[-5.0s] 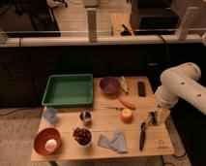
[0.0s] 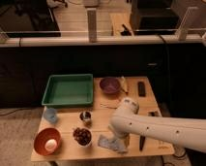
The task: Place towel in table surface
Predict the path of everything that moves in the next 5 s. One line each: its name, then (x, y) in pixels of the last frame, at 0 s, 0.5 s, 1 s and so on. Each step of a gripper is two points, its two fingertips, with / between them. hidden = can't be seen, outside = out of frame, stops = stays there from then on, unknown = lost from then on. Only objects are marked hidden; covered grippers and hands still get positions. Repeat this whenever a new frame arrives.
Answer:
robot's right gripper: (124, 144)/(107, 126) (123, 145)/(107, 129) (120, 144)/(108, 132) (120, 145)/(106, 131) (121, 145)/(104, 131) (122, 145)/(103, 131) (122, 145)/(103, 130) (122, 144)/(103, 129) (122, 143)/(103, 129) (122, 142)/(103, 128) (121, 141)/(103, 127)

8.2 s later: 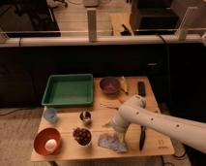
blue-grey cloth towel: (113, 143) (113, 143) (113, 142) (113, 144) (114, 140) (115, 132) (116, 124) (117, 122) (113, 127) (111, 136) (111, 142)
robot's right gripper: (119, 139)/(101, 125) (117, 143)/(96, 132) (114, 143)/(102, 137) (113, 143)/(106, 139) (113, 141)/(108, 138) (115, 131)/(110, 127) (116, 123)/(111, 119) (117, 120)/(111, 115) (114, 124)/(108, 119) (111, 134)/(106, 130) (112, 141)/(104, 135)

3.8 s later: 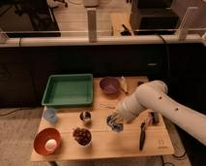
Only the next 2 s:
blue-grey cloth towel: (115, 123) (111, 132) (111, 141) (112, 143) (113, 144)
robot's right gripper: (116, 122)/(109, 117) (112, 130)/(106, 126) (111, 138)/(105, 134) (116, 146)/(101, 135) (119, 148)/(100, 134)

